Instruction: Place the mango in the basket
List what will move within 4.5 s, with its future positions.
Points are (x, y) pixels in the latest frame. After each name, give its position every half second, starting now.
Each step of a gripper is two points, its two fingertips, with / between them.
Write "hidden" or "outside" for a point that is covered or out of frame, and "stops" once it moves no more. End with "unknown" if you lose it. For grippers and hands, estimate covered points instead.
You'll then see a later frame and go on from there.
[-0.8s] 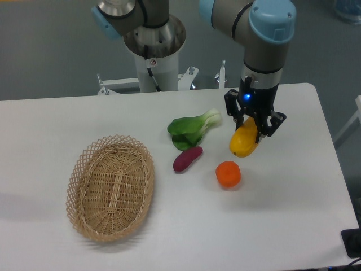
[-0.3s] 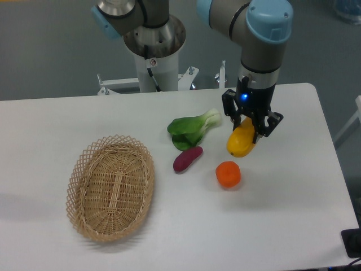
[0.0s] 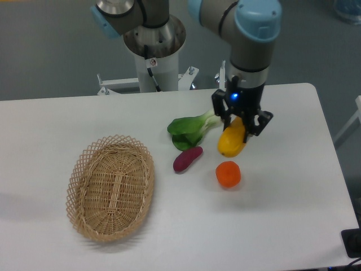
yellow mango: (233, 137) (180, 162) (118, 196) (112, 197) stops
gripper: (249, 137)/(232, 128) (196, 161)/(178, 155) (129, 198)/(111, 194) (119, 198)/(103, 193) (120, 202)/(104, 196) (126, 204)/(97, 194) (129, 203)/(99, 192) (141, 197)/(111, 186) (166, 184)/(136, 171) (192, 173)/(161, 159)

